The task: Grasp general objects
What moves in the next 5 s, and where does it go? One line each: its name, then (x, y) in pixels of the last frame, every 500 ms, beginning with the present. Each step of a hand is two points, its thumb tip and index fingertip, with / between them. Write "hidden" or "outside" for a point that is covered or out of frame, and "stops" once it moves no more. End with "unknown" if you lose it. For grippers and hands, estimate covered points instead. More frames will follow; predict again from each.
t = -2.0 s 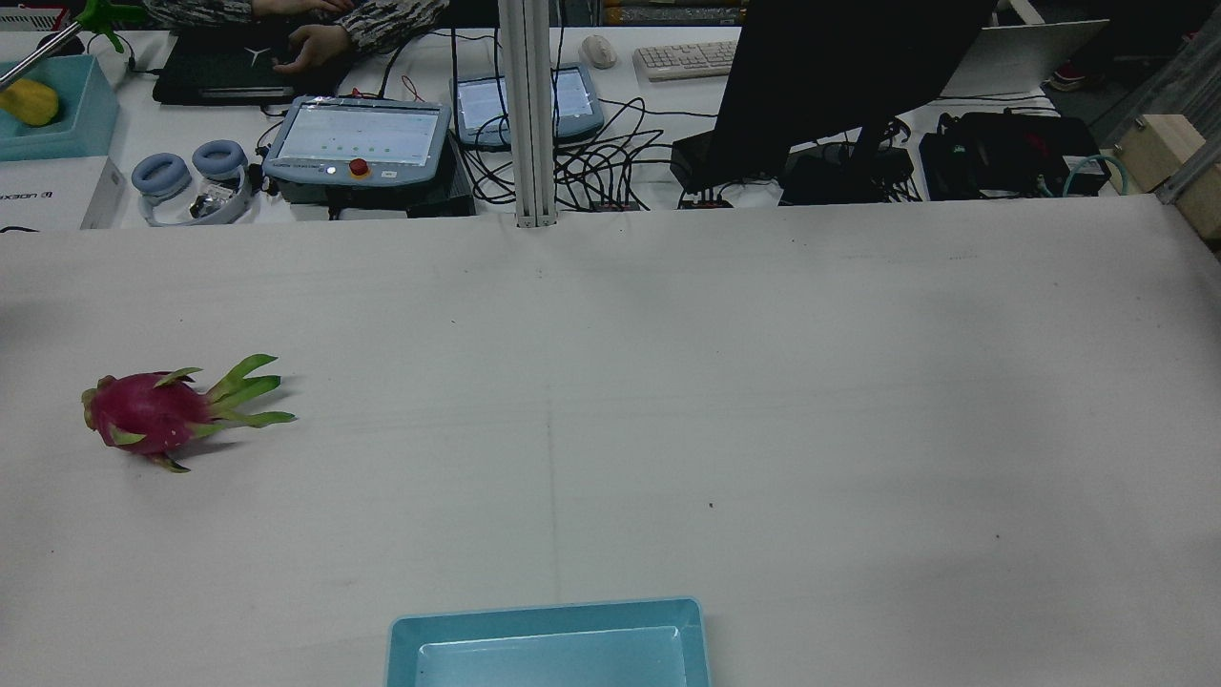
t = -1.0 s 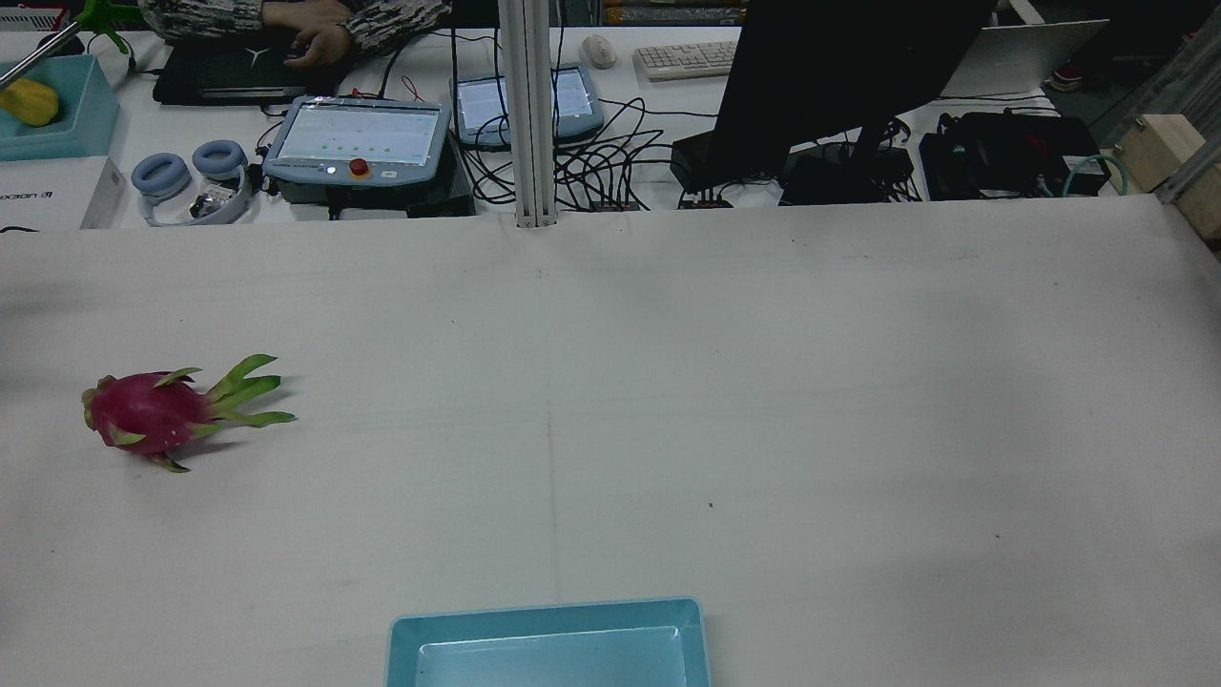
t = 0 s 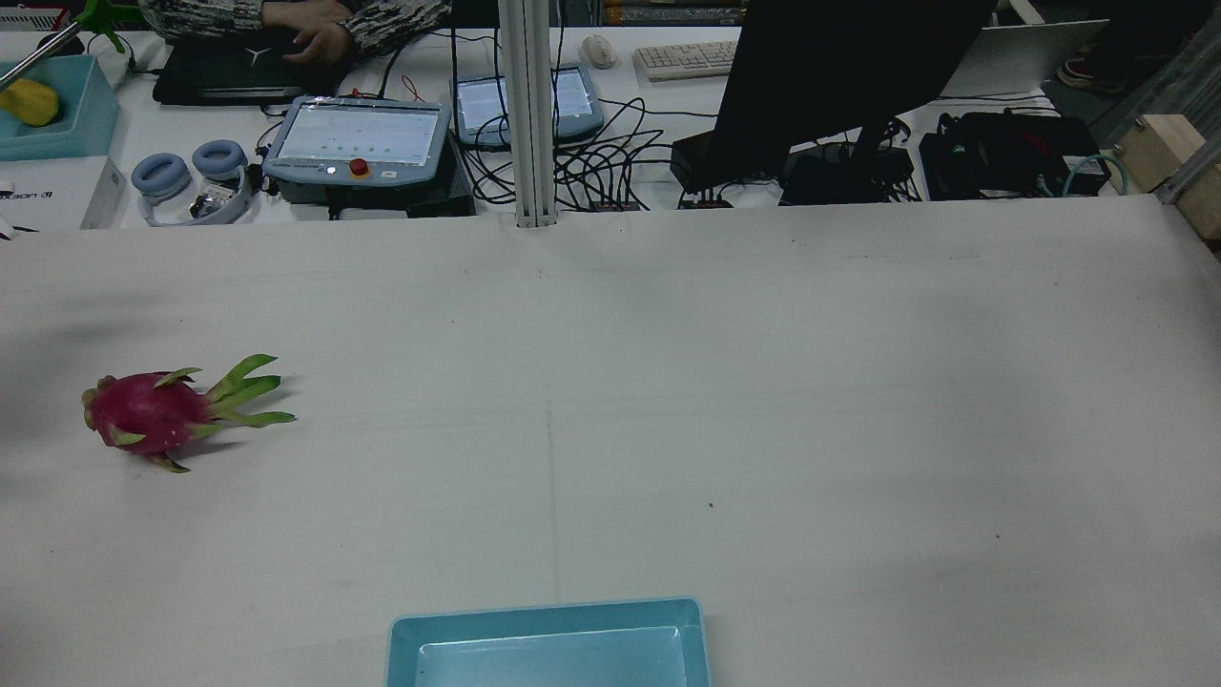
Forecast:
white and black robot hand: (0, 343)/(11, 239) (0, 378)/(46, 275) (0, 410)/(93, 307) (12, 444)/(149, 314) (42, 462)/(193, 318) (70, 471)/(215, 344) (86, 480)/(221, 368) (98, 479)/(211, 390) (96, 476)/(208, 393) (92, 480)/(199, 398) (90, 478)/(191, 392)

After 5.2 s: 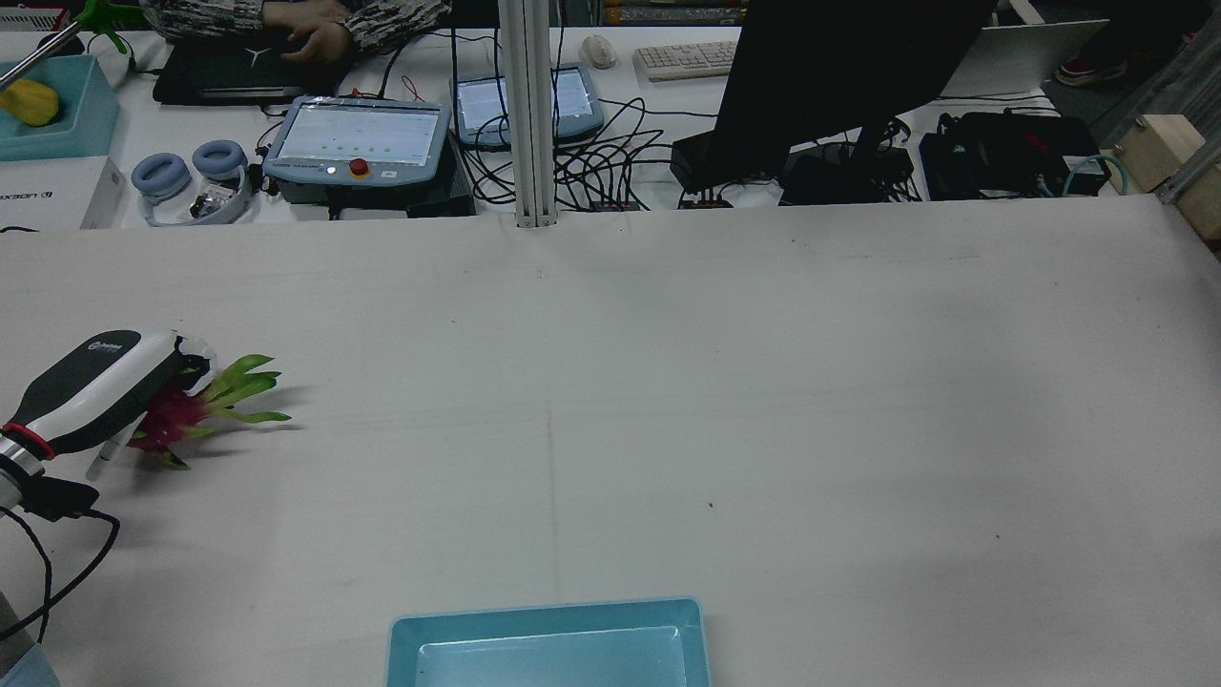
pink dragon fruit: (168, 406) (220, 429) (272, 454) (326, 485) (396, 546) (472, 614) (546, 681) hidden hidden hidden hidden
white and black robot hand: (90, 477)/(189, 389) (129, 497)/(218, 403) (170, 518)/(251, 418) (218, 549)/(306, 443) (293, 592)/(379, 513) (374, 640)/(456, 596) (453, 685)/(534, 678) (425, 685)/(607, 662) (363, 618)/(512, 542) (233, 472)/(318, 366) (81, 370)/(139, 258)

